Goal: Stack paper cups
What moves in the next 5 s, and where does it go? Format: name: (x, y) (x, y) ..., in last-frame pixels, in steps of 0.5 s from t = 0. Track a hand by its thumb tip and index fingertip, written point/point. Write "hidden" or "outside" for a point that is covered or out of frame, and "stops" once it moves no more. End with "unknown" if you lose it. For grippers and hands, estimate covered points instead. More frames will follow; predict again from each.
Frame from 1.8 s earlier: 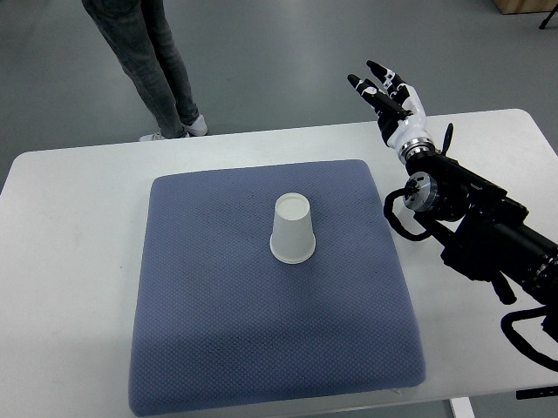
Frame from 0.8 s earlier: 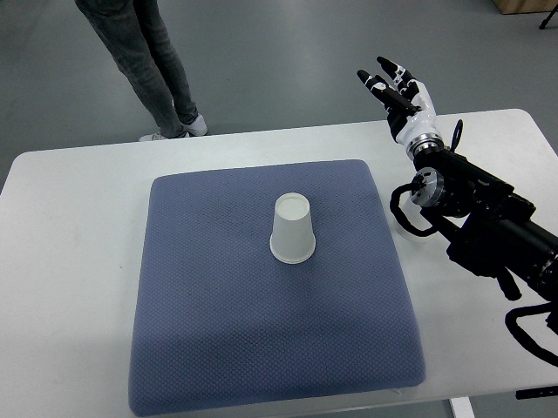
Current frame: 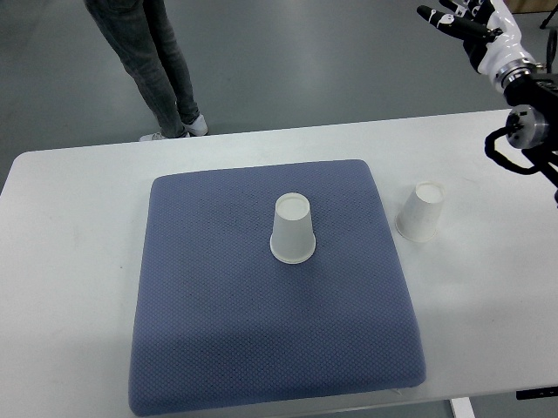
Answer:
white paper cup: (420, 212) (420, 212) (420, 212) (420, 212) (421, 212) (422, 211) (423, 210) (424, 210) (423, 212) (400, 189) (376, 166)
white and black robot hand: (434, 19)/(439, 0) (473, 93)/(456, 65) (471, 161)/(441, 133) (451, 195)/(420, 173) (443, 214)/(413, 195) (438, 219)/(409, 200) (433, 225)/(406, 206) (428, 226)/(405, 208) (421, 223)/(405, 209) (398, 200)/(380, 187) (376, 177)/(354, 164)

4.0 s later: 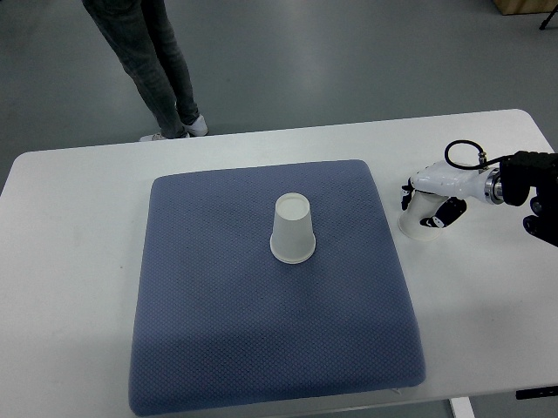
white paper cup: (423, 212) (399, 188) (376, 165) (352, 142) (294, 172) (293, 183) (296, 188) (297, 194) (294, 204) (293, 212) (293, 222)
white and black robot hand: (421, 223)/(405, 209) (398, 200)/(379, 186) (375, 177)/(354, 164) (352, 154)/(329, 141) (296, 184)/(269, 175) (294, 195)/(268, 187) (297, 199)/(272, 190) (298, 205)/(274, 195) (301, 209)/(272, 198) (304, 207)/(272, 195) (312, 182)/(277, 165)

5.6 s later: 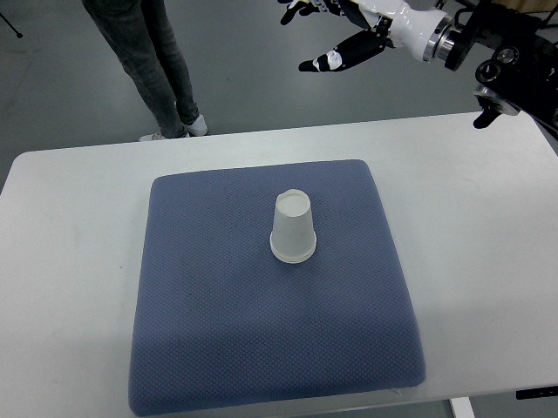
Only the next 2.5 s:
white and black robot hand: (300, 67)/(282, 24) outside (389, 31)/(391, 1) (370, 55)/(364, 22) (367, 69)/(360, 33) (372, 83)/(368, 48)

